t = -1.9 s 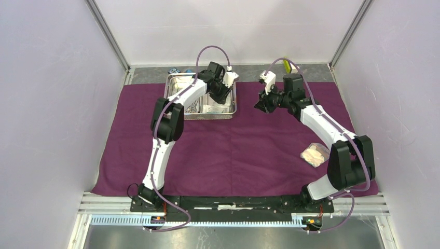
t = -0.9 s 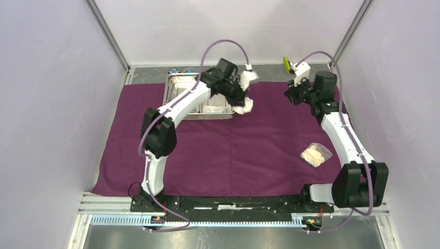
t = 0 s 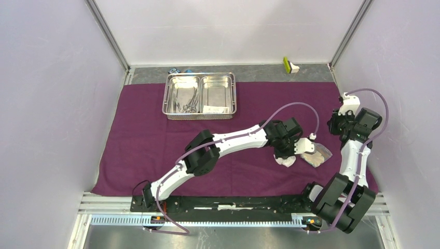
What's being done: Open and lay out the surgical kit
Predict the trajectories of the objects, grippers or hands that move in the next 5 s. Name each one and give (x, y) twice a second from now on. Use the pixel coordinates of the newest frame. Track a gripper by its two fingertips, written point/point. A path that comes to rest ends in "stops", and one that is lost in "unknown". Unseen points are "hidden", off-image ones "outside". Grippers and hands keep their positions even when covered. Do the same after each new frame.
robot's left gripper: (286, 157)/(286, 158) (291, 159)/(291, 161) (287, 157)/(287, 159) (284, 157)/(284, 160) (283, 150)/(283, 163) (276, 129)/(279, 147) (234, 100)/(244, 112) (207, 97)/(220, 104) (207, 102)/(218, 108) (209, 105)/(215, 109) (214, 105)/(214, 105)
robot's right gripper: (328, 122)/(331, 122) (327, 122)/(330, 122) (327, 122)/(330, 122) (327, 123)/(329, 123) (326, 123)/(328, 123) (325, 124)/(327, 124) (323, 125)/(325, 125) stops

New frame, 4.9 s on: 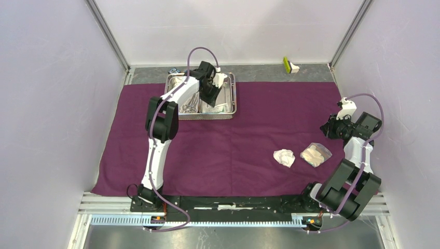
flat white and green packet: (216, 109) (216, 109) (215, 108) (214, 107) (213, 107) (215, 105) (222, 99) (238, 114) (254, 148) (261, 151) (261, 156)
robot's left gripper: (214, 106)/(215, 106) (216, 99)/(217, 100) (218, 102)/(225, 109) (217, 103)/(224, 111) (217, 101)/(221, 104) (220, 100)/(220, 100) (221, 82)/(221, 82) (241, 109)/(241, 109) (256, 138)/(256, 138) (262, 145)/(262, 145) (261, 150)/(261, 150)

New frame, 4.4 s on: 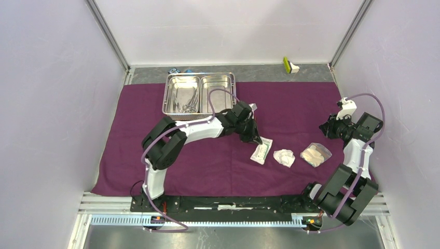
flat white and green packet: (261, 151) (261, 156) (261, 160) (262, 161) (262, 161) (263, 158) stops
robot's left gripper: (262, 143)/(262, 143) (261, 150)/(261, 150) (259, 152)/(261, 152) (260, 154)/(260, 154) (261, 154)/(261, 154) (260, 151)/(260, 151) (261, 147)/(261, 147) (259, 149)/(260, 149) (259, 150)/(261, 148) (251, 146)/(256, 144) (228, 109)/(234, 108)
robot's right gripper: (320, 126)/(322, 125) (320, 126)/(322, 125) (319, 126)/(321, 125) (319, 126)/(321, 125) (318, 126)/(321, 126) (318, 126)/(320, 126) (318, 126)/(320, 126) (317, 127)/(320, 126) (317, 127)/(319, 126) (313, 126)/(316, 125) (290, 113)/(294, 110)

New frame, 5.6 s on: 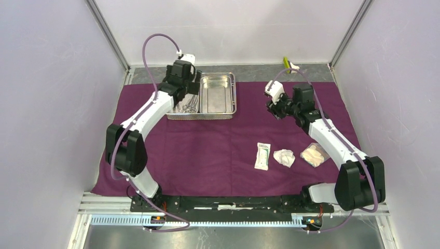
robot's left gripper: (174, 83)/(193, 86) (173, 84)/(189, 87) (175, 92)/(187, 94) (170, 97)/(183, 99) (171, 101)/(183, 103) (176, 103)/(181, 104) (177, 102)/(179, 102) (179, 97)/(182, 98) (179, 98)/(183, 99) (175, 98)/(189, 102) (171, 101)/(180, 111)
robot's right gripper: (268, 109)/(272, 103) (266, 115)/(269, 110) stops

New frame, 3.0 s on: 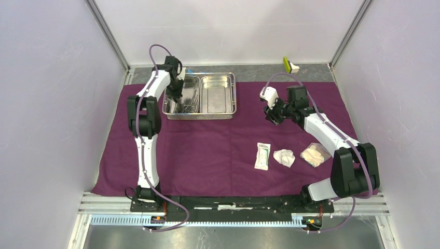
robot's left gripper: (177, 102)/(179, 102) (179, 97)/(182, 98) (179, 98)/(183, 99) (175, 98)/(189, 102) (171, 101)/(180, 111) (174, 106)/(180, 114) (175, 104)/(180, 110) (176, 99)/(183, 106) (184, 92)/(190, 96) (185, 96)/(190, 100) (185, 99)/(190, 102)

